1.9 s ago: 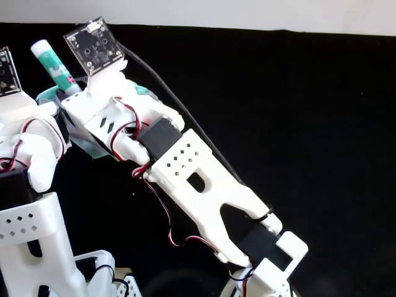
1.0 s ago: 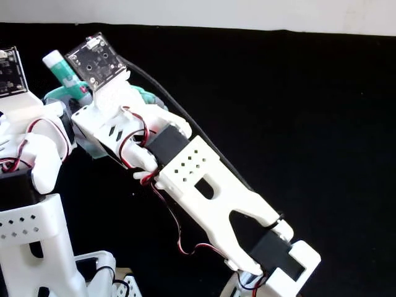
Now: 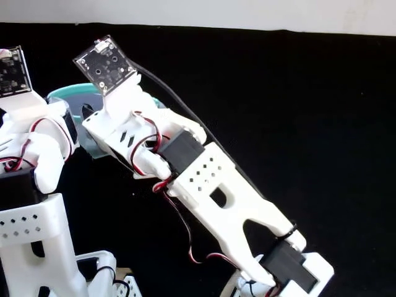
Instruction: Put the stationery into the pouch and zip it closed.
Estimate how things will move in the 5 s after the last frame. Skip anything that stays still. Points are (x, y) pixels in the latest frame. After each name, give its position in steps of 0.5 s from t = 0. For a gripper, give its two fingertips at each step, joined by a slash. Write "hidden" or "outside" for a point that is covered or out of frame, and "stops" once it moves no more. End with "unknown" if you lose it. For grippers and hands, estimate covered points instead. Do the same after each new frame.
right gripper: (84, 104)/(105, 90) (90, 102)/(113, 88) (113, 126)/(135, 111) (143, 161)/(154, 144) (168, 190)/(170, 170) (173, 194)/(172, 172) (169, 191)/(167, 169) (166, 186)/(164, 166) (163, 182)/(163, 165) (162, 179)/(163, 170) (164, 179)/(165, 171)

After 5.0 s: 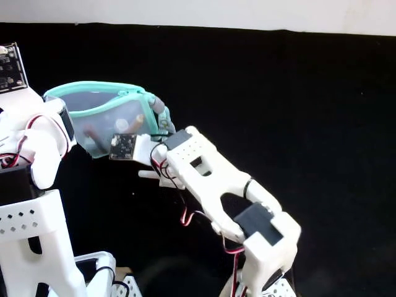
pale pink pen: (165, 175) (173, 184) (174, 178) (168, 153) (157, 97) (149, 37) (119, 8) (88, 14) (77, 34) (82, 60) (92, 83)
right gripper: (164, 179)/(165, 171) (169, 187)/(171, 179) (172, 182)/(176, 175) (169, 161)/(175, 154) (157, 111)/(168, 103) (143, 53)/(160, 47) (109, 20)/(127, 15) (80, 26)/(97, 20) (72, 50)/(87, 43) (77, 74)/(91, 68) (86, 94)/(100, 88)

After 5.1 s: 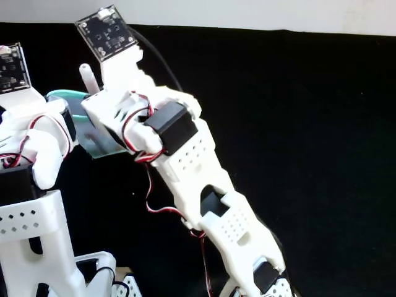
pale pink pen: (92, 87) hidden hidden (119, 123) stops
left gripper: (58, 101)/(61, 100) (49, 103)/(53, 102) stops
right gripper: (86, 97)/(100, 90) (85, 103)/(110, 92) (103, 77)/(131, 67) (209, 36)/(237, 30) (223, 67)/(247, 58) (220, 97)/(239, 84) (218, 118)/(235, 103) (205, 123)/(224, 112) (191, 129)/(213, 120) (178, 140)/(199, 130) (162, 137)/(183, 125)

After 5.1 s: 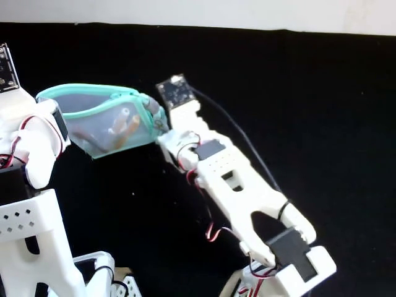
right gripper: (159, 135)/(179, 124) (169, 132)/(189, 122) (178, 128)/(199, 121) (173, 133)/(195, 127) (159, 141)/(181, 131) (154, 141)/(177, 132) (152, 138)/(175, 131) (150, 136)/(173, 131) (147, 130)/(169, 127) (151, 126)/(162, 124) (168, 112)/(174, 111)

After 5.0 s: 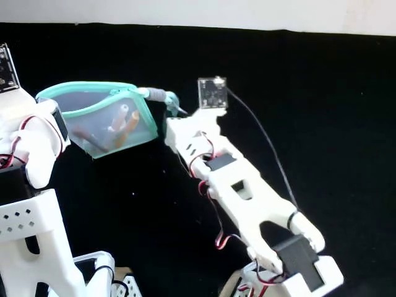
green and white glue stick: (116, 130) (116, 130) (116, 130) (121, 130) (138, 131) (164, 132) hidden hidden hidden hidden hidden
pale pink pen: (118, 120) (118, 120) (118, 120) (126, 121) (145, 124) (172, 127) hidden hidden hidden hidden hidden
translucent pouch with mint zipper: (101, 117) (101, 117) (101, 117) (109, 116) (128, 116) (155, 116) (169, 121) (175, 131) (165, 137) (170, 137) (170, 137)
left gripper: (48, 104)/(51, 103) (48, 104)/(51, 103) (48, 104)/(51, 103) (60, 98)/(63, 97) (83, 90)/(87, 89) (115, 82)/(120, 81) (125, 79)/(139, 78) (121, 79)/(151, 77) (79, 88)/(123, 87) (65, 118)/(107, 115) (62, 126)/(105, 124)
right gripper: (168, 112)/(174, 111) (183, 127)/(191, 125) (195, 139)/(204, 136) (203, 126)/(214, 122) (209, 111)/(221, 104) (213, 94)/(225, 85) (208, 92)/(219, 81) (196, 101)/(206, 88) (176, 83)/(187, 71) (173, 66)/(183, 54) (171, 63)/(182, 50)

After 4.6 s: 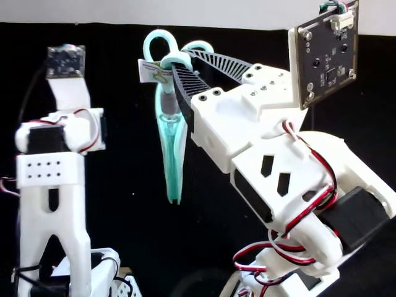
translucent pouch with mint zipper: (171, 137) (170, 137) (169, 137) (169, 137) (169, 137) (158, 133) (168, 133) (168, 136) (166, 137) (162, 136) (157, 135)
left gripper: (62, 124)/(104, 121) (62, 127)/(105, 125) (62, 130)/(106, 129) (83, 144)/(129, 149) (108, 148)/(154, 159) (126, 146)/(171, 158) (138, 143)/(181, 153) (144, 135)/(186, 145) (149, 130)/(184, 138) (145, 127)/(175, 132) (138, 128)/(161, 131)
right gripper: (172, 63)/(183, 50) (171, 63)/(181, 50) (170, 62)/(180, 50) (170, 61)/(181, 50) (170, 59)/(182, 50) (159, 55)/(172, 47) (168, 55)/(181, 44) (168, 55)/(181, 44) (169, 58)/(182, 47) (169, 58)/(182, 48) (186, 47)/(199, 38)

